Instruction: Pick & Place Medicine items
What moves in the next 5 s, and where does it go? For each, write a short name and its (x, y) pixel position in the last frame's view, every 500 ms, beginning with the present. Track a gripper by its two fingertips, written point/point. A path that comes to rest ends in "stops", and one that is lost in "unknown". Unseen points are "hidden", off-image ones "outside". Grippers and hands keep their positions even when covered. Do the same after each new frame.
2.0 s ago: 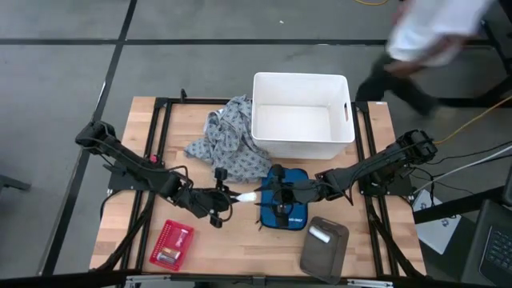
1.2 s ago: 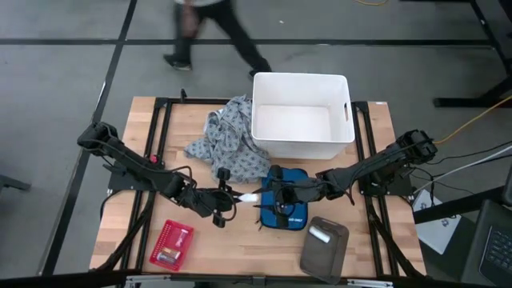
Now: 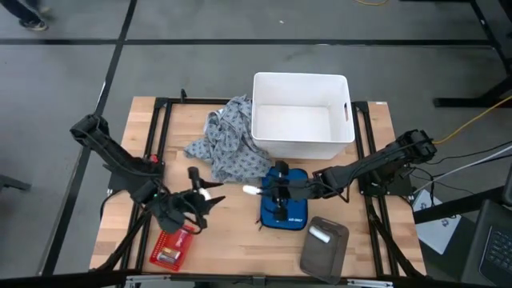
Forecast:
white gauze roll: (253, 190) (279, 225) hidden (315, 228) (313, 233) hidden hidden hidden hidden hidden (330, 238)
white gauze roll: (319, 234) (319, 234) hidden hidden hidden hidden (324, 248) (327, 248) (336, 241) stops
dark gray plastic tray: (324, 250) (324, 250) (324, 250) (324, 250) (324, 250) (316, 250) (309, 251) (310, 250) (320, 246) stops
robot's right gripper: (258, 192)/(258, 189) (281, 222)/(281, 219) (311, 235)/(312, 232) (319, 244)/(319, 241) (316, 246)/(317, 236) (312, 247)/(313, 236) (312, 254)/(314, 246) (315, 255)/(316, 248) (329, 243)/(331, 236) (319, 253)/(320, 245) (275, 239)/(272, 229)

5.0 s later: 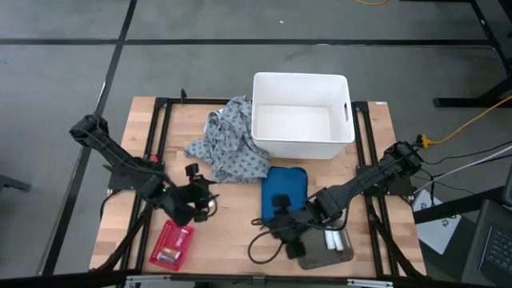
white gauze roll: (206, 195) hidden hidden hidden (224, 196) (222, 183) (222, 179) (224, 185) (225, 189) (226, 190) (234, 186)
robot's left gripper: (216, 192)/(217, 203) (206, 188)/(205, 197) (202, 192)/(198, 200) (208, 194)/(203, 202) (212, 194)/(212, 196) (223, 179)/(223, 181) (221, 183)/(221, 185) (223, 188)/(223, 190) (226, 188)/(226, 190) (226, 190)/(226, 194) (212, 182)/(213, 194)
robot's right gripper: (275, 239)/(272, 229) (262, 221)/(261, 211) (264, 224)/(261, 214) (263, 225)/(261, 215) (262, 224)/(260, 214) (247, 217)/(246, 207) (229, 195)/(230, 185) (223, 190)/(223, 179) (223, 193)/(222, 182) (223, 191)/(223, 186) (232, 188)/(232, 183)

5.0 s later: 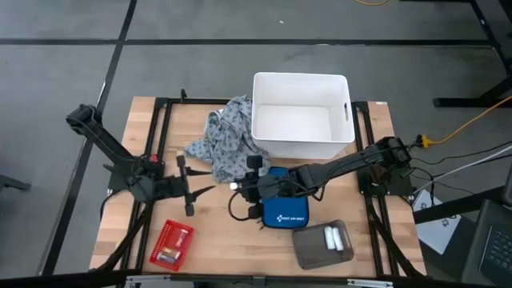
white gauze roll: (234, 186) hidden hidden (315, 239) (316, 239) hidden hidden hidden hidden hidden hidden
robot's left gripper: (212, 182)/(213, 194) (203, 180)/(204, 192) (204, 177)/(206, 189) stops
robot's right gripper: (232, 188)/(232, 183) (262, 213)/(262, 208) (291, 238)/(291, 234) (302, 241)/(303, 237) (308, 237)/(310, 234) (299, 235)/(302, 234) (308, 245)/(312, 245) (308, 244)/(316, 244) (305, 244)/(319, 243) (305, 232)/(317, 230) (280, 183)/(291, 176)

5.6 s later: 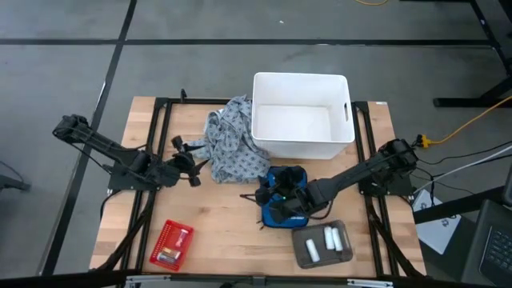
gray patterned hospital gown: (230, 144) (230, 144) (230, 144) (231, 144) (232, 142) (233, 143) (233, 149) (232, 154) (231, 154) (232, 146) (243, 117)
robot's left gripper: (205, 151)/(210, 164) (207, 145)/(213, 157) (204, 142)/(210, 153) (203, 139)/(210, 149) (208, 142)/(215, 151) (223, 150)/(227, 160) (234, 166)/(234, 166) (235, 174)/(235, 174) (231, 191)/(231, 191) (236, 195)/(236, 195) (243, 175)/(243, 175)
robot's right gripper: (259, 176)/(270, 170) (257, 172)/(269, 165) (252, 171)/(264, 165) (243, 170)/(255, 165) (243, 171)/(255, 167) (240, 172)/(249, 169) (237, 174)/(238, 174) (226, 178)/(226, 178) (219, 180)/(219, 180) (208, 177)/(208, 177) (215, 149)/(215, 149)

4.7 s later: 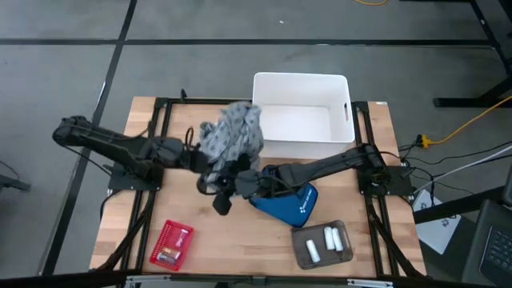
gray patterned hospital gown: (232, 143) (252, 102) (290, 91) (292, 85) (298, 87) (302, 94) (304, 97) (303, 103) (301, 109) (299, 115) (299, 115)
robot's left gripper: (238, 191)/(238, 191) (253, 158)/(253, 158) (287, 128)/(287, 128) (294, 106)/(294, 106) (301, 103)/(301, 103) (304, 110)/(304, 110) (306, 114)/(306, 114) (297, 108)/(297, 108) (298, 118)/(297, 118) (298, 116)/(298, 116) (297, 109)/(294, 118)
robot's right gripper: (208, 170)/(208, 170) (224, 130)/(225, 130) (267, 100)/(267, 100) (282, 81)/(282, 81) (291, 83)/(291, 83) (295, 92)/(295, 92) (298, 93)/(298, 93) (307, 101)/(307, 101) (309, 117)/(309, 117) (310, 126)/(311, 126) (308, 121)/(318, 116)

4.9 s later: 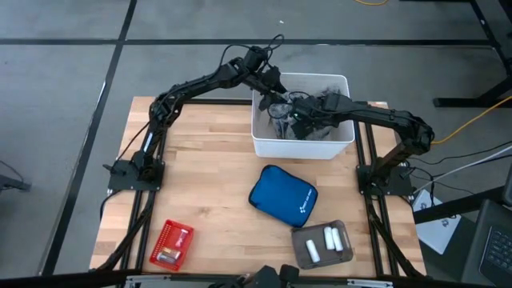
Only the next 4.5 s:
robot's left gripper: (297, 111)/(294, 119) (296, 98)/(293, 109) (293, 87)/(291, 99) (249, 90)/(244, 103) (197, 129)/(185, 141) (169, 165)/(153, 173) (160, 169)/(149, 180) (168, 141)/(164, 155) (165, 155)/(158, 168) (166, 110)/(171, 120)
robot's right gripper: (309, 124)/(319, 119) (306, 108)/(318, 102) (302, 94)/(316, 86) (292, 121)/(303, 105) (302, 188)/(301, 167) (302, 213)/(296, 193) (316, 201)/(311, 184) (325, 206)/(318, 188) (326, 206)/(318, 189) (318, 188)/(316, 170)

